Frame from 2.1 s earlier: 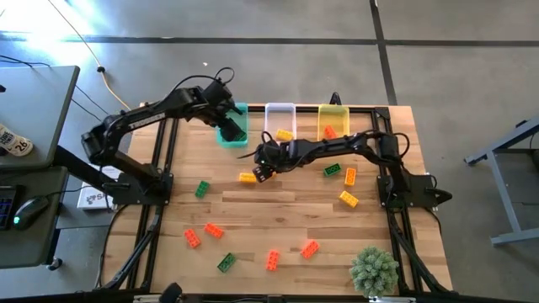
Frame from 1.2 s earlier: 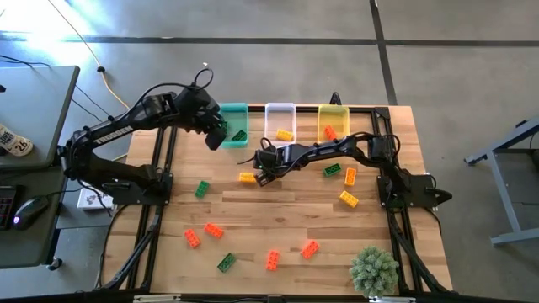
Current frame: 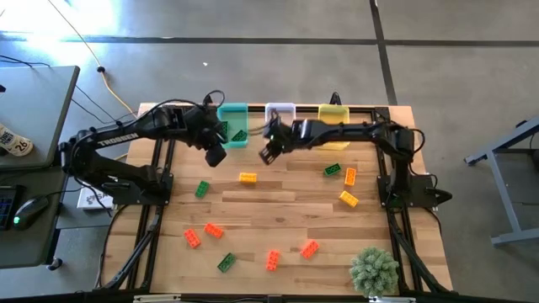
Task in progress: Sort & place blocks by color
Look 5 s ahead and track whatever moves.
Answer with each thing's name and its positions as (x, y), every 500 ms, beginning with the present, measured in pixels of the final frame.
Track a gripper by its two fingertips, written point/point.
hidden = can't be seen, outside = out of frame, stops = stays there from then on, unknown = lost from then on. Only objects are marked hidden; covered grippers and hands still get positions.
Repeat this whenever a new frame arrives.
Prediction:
robot's left gripper: (218, 142)/(223, 150) (213, 155)/(220, 161) (206, 167)/(215, 170) (198, 178)/(208, 180) (192, 186)/(204, 189) (194, 186)/(206, 190) (198, 190)/(206, 193) (207, 182)/(211, 185) (220, 152)/(224, 156) (227, 125)/(231, 129) (229, 121)/(233, 127)
robot's right gripper: (270, 147)/(274, 144) (279, 127)/(283, 124) (281, 124)/(285, 120) (278, 126)/(284, 118) (278, 125)/(283, 117) (277, 125)/(283, 117) (277, 125)/(282, 117) (279, 130)/(285, 124) (273, 142)/(280, 137) (268, 161)/(276, 157) (288, 180)/(299, 176)

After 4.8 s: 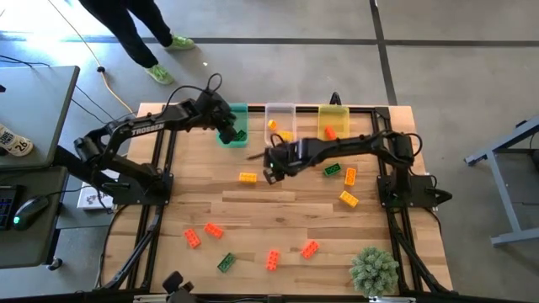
yellow block: (349, 199) (349, 199) (349, 199) hidden hidden hidden hidden hidden (304, 156) (290, 114) (279, 126)
robot's left gripper: (228, 119)/(232, 125) (231, 123)/(236, 131) (233, 122)/(240, 130) (247, 120)/(253, 129) (252, 129)/(258, 137) (255, 138)/(262, 147) (257, 144)/(263, 153) (255, 142)/(262, 151) (248, 124)/(255, 134) (242, 114)/(249, 124) (240, 111)/(247, 120)
robot's right gripper: (278, 173)/(288, 168) (301, 189)/(311, 183) (323, 192)/(331, 184) (342, 195)/(350, 186) (348, 200)/(356, 193) (348, 204)/(355, 195) (348, 206)/(352, 201) (333, 203)/(336, 198) (302, 165)/(306, 162) (284, 120)/(288, 119) (276, 132)/(280, 131)

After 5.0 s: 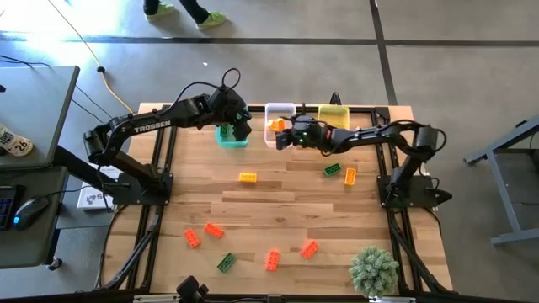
yellow block: (279, 126) hidden hidden (275, 136) stops
robot's left gripper: (240, 111)/(247, 120) (244, 130)/(249, 139) (235, 153)/(239, 163) (220, 174)/(221, 185) (218, 192)/(215, 205) (213, 210)/(208, 223) (214, 216)/(208, 228) (216, 220)/(209, 233) stops
robot's right gripper: (276, 132)/(280, 131) (276, 133)/(280, 130) (277, 138)/(284, 132) (274, 140)/(282, 133) (276, 137)/(283, 128) (279, 141)/(286, 132) (279, 142)/(286, 133) (277, 148)/(284, 139) stops

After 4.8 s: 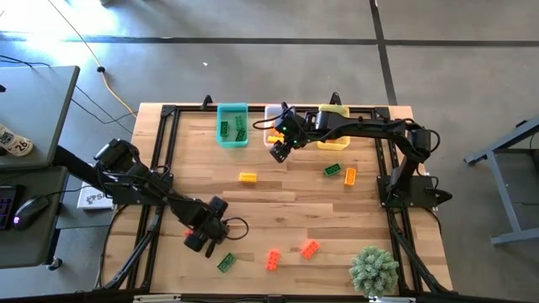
red-orange block: hidden hidden (237, 205) (247, 185) (260, 157) (264, 145) (264, 142) (265, 140) hidden hidden hidden
robot's left gripper: (216, 222)/(209, 233) (215, 225)/(211, 230) (226, 212)/(223, 218) (245, 179)/(245, 185) (259, 151)/(259, 157) (263, 140)/(264, 147) (262, 136)/(264, 145) (265, 132)/(268, 143) (264, 130)/(269, 144) (260, 124)/(266, 137) (258, 122)/(265, 135)
robot's right gripper: (276, 148)/(284, 140) (277, 148)/(284, 140) (274, 151)/(282, 145) (263, 154)/(270, 150) (264, 147)/(271, 144) (264, 143)/(272, 139) (264, 141)/(266, 140) (268, 143)/(271, 141) (279, 142)/(281, 139) (312, 128)/(314, 125) (329, 121)/(332, 119)

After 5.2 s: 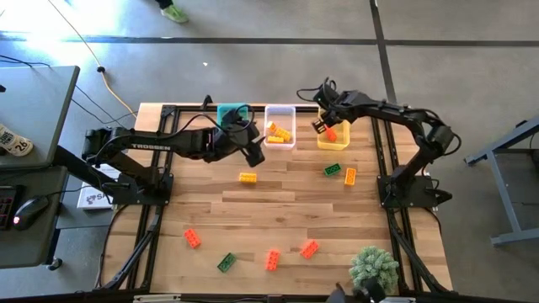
yellow block: (248, 178) (248, 178) (248, 178) (248, 178) (248, 178) (250, 178) hidden (274, 120) (278, 123) (282, 126) (285, 124)
robot's left gripper: (257, 124)/(264, 136) (248, 145)/(254, 158) (245, 158)/(248, 171) (247, 163)/(247, 176) (249, 172)/(247, 184) (252, 174)/(251, 180) (265, 162)/(265, 168) (274, 121)/(276, 127) (277, 119)/(279, 127) (275, 119)/(279, 130) (270, 122)/(272, 134)
robot's right gripper: (328, 119)/(332, 117) (330, 118)/(335, 115) (328, 119)/(332, 117) (327, 121)/(335, 117) (326, 122)/(335, 117) (323, 123)/(332, 118) (323, 118)/(331, 113) (325, 113)/(333, 108) (318, 134)/(326, 130) (313, 157)/(322, 153) (321, 164)/(329, 156)

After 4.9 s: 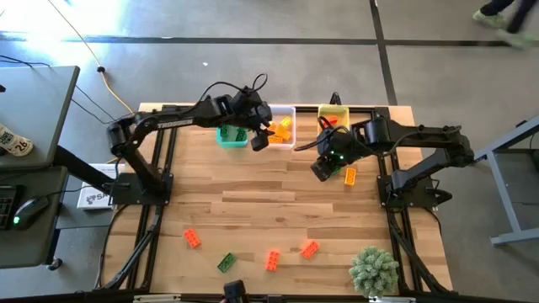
green block: (332, 169) hidden hidden hidden hidden hidden hidden (280, 148) (277, 148) (273, 148) (269, 148)
robot's left gripper: (271, 121)/(274, 133) (258, 131)/(260, 144) (257, 134)/(258, 147) (257, 134)/(259, 147) (257, 134)/(259, 146) (256, 131)/(259, 144) (256, 131)/(259, 144) (262, 134)/(263, 148) (269, 142)/(268, 156) (270, 141)/(270, 155) (271, 145)/(271, 151)
robot's right gripper: (318, 164)/(327, 157) (329, 169)/(332, 158) (330, 176)/(329, 165) (332, 174)/(330, 164) (335, 174)/(332, 164) (332, 173)/(331, 168) (306, 164)/(306, 158) (286, 155)/(286, 149) (277, 156)/(278, 150) (271, 156)/(272, 150) (271, 155)/(272, 149)

